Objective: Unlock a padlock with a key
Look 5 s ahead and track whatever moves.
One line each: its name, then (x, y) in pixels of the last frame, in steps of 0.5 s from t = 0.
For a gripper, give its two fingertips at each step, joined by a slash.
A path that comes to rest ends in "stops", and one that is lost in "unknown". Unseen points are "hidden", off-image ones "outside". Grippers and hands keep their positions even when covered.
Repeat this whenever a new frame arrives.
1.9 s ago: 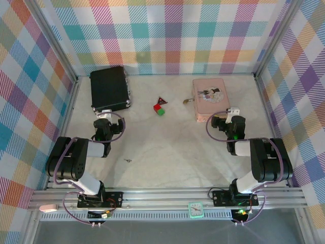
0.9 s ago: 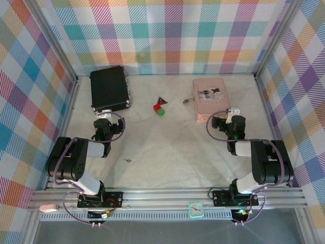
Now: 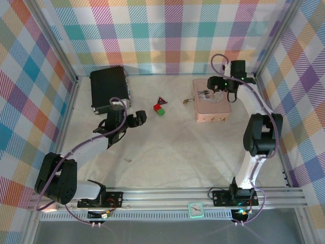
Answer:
pink tin box: (211, 100) (211, 100) (203, 103) (196, 106) (200, 106) (200, 106) (199, 107) (197, 111) (190, 110) stops
brass padlock: (187, 101) (187, 101) hidden hidden hidden (179, 116) (181, 119) (189, 130) (190, 133) stops
robot's left gripper: (127, 113)/(143, 112) (138, 117)/(155, 118) (160, 117)/(168, 117) (188, 124)/(190, 124) (203, 127)/(210, 129) (173, 82)/(185, 83) (179, 95)/(188, 97) (175, 115)/(184, 116) (149, 108)/(163, 107) (119, 137)/(136, 134) (96, 140)/(113, 131)
robot's right gripper: (213, 84)/(229, 85) (212, 87)/(227, 88) (199, 95)/(209, 93) (197, 97)/(207, 94) (208, 85)/(224, 86) (212, 106)/(226, 114) (209, 107)/(222, 115) (207, 100)/(219, 107) (202, 96)/(216, 101) (175, 127)/(191, 123) (133, 157)/(141, 151)

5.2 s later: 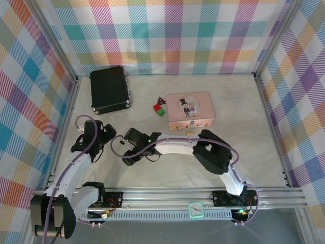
robot's left gripper: (93, 139)/(109, 129) (93, 133)/(107, 122) (94, 133)/(108, 122) (107, 134)/(119, 124) (140, 132)/(149, 121) (154, 130)/(156, 115) (159, 131)/(159, 116) (158, 127)/(158, 119) (158, 123)/(158, 123) (155, 110)/(155, 110) (159, 106)/(159, 106)
robot's right gripper: (126, 159)/(133, 152) (126, 162)/(130, 156) (131, 158)/(131, 158) (144, 155)/(145, 155) (155, 134)/(155, 134) (158, 130)/(158, 130) (156, 125)/(156, 125) (157, 128)/(157, 128) (158, 126)/(159, 126) (165, 119)/(171, 119) (159, 118)/(161, 118)

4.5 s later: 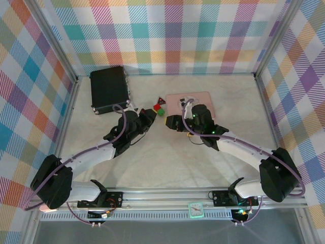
robot's left gripper: (155, 110)/(155, 110) (159, 106)/(159, 106) (159, 106)/(159, 106) (159, 111)/(165, 107) (165, 111)/(170, 110) (168, 114)/(168, 114) (164, 107)/(164, 107) (166, 107)/(166, 107) (166, 105)/(166, 105) (166, 105)/(166, 105) (158, 107)/(164, 106)
robot's right gripper: (165, 119)/(171, 119) (159, 118)/(161, 118) (159, 117)/(159, 117) (166, 120)/(166, 120) (168, 124)/(168, 124) (169, 123)/(169, 123) (174, 120)/(180, 118) (172, 114)/(174, 114) (168, 113)/(169, 112) (167, 111)/(167, 111) (169, 115)/(169, 115)

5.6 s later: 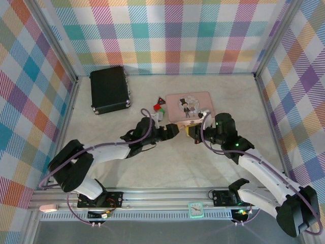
pink tin box: (190, 110) (190, 110) (190, 110) (190, 110) (188, 106) (186, 100) stops
brass padlock: hidden hidden hidden hidden (194, 131) (195, 124) stops
small metal key: (185, 127) (205, 130) (205, 128) (205, 130) (203, 135) (200, 134) (199, 131) (199, 130) (199, 128) stops
robot's left gripper: (170, 128)/(179, 127) (182, 132)/(193, 133) (189, 128)/(197, 130) (194, 128)/(196, 128) (196, 124)/(197, 124) (198, 119)/(199, 118) stops
robot's right gripper: (188, 126)/(188, 126) (208, 131)/(208, 131) (208, 130)/(208, 130) (209, 131)/(209, 131) (206, 137)/(206, 137) (203, 134)/(203, 134) (201, 131)/(201, 131) (201, 129)/(201, 129) (200, 128)/(200, 128) stops

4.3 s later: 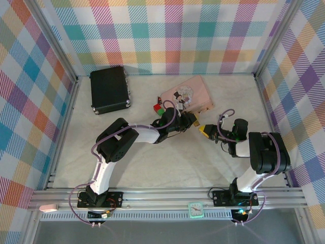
pink tin box: (187, 98) (186, 98) (186, 98) (186, 97) (186, 97) (185, 98) (186, 98) (186, 98) (188, 98) (195, 102) (197, 102)
brass padlock: (196, 123) (195, 122) (195, 122) (194, 121) (194, 121) (193, 121) (194, 121) (194, 121) (195, 122) (200, 127) (201, 126)
small metal key: (199, 127) (198, 126) (197, 125) (197, 125) (197, 125) (196, 125) (197, 124) (197, 124) (198, 125) (203, 132) (205, 131)
robot's right gripper: (200, 127)/(200, 127) (200, 126)/(200, 126) (200, 125)/(200, 125) (199, 123)/(199, 123) (199, 124)/(199, 124) (197, 123)/(197, 123) (198, 120)/(198, 120) (199, 122)/(199, 122) (200, 121)/(200, 123) (205, 118)/(208, 122) (206, 131)/(209, 137)

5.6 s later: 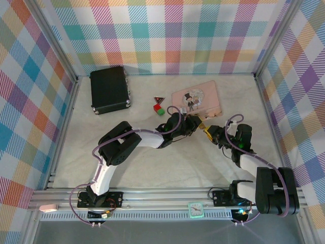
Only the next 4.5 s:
pink tin box: (197, 102) (197, 101) (194, 100) (194, 100) (195, 97) (196, 101) (198, 104) (199, 106) (200, 108) (202, 110)
brass padlock: (201, 126) (201, 125) (200, 124) (200, 123) (201, 120) (201, 123) (201, 125) (201, 128) (200, 131) (199, 136)
small metal key: (205, 130) (205, 129) (203, 128) (203, 127) (204, 124) (204, 126) (204, 129) (204, 132) (202, 135) (200, 139)
robot's left gripper: (203, 119)/(204, 119) (203, 118)/(204, 117) (201, 118)/(202, 118) (201, 118)/(202, 118) (202, 112)/(202, 112) (205, 114)/(205, 114) (203, 119)/(203, 119) (202, 119)/(202, 119) (201, 123)/(202, 123) (200, 130)/(205, 128)
robot's right gripper: (206, 127)/(207, 129) (206, 128)/(206, 128) (205, 126)/(205, 126) (204, 126)/(204, 126) (206, 120)/(206, 121) (211, 121)/(210, 124) (211, 123)/(210, 127) (208, 126)/(208, 130) (209, 126)/(210, 131) (211, 127)/(216, 131)

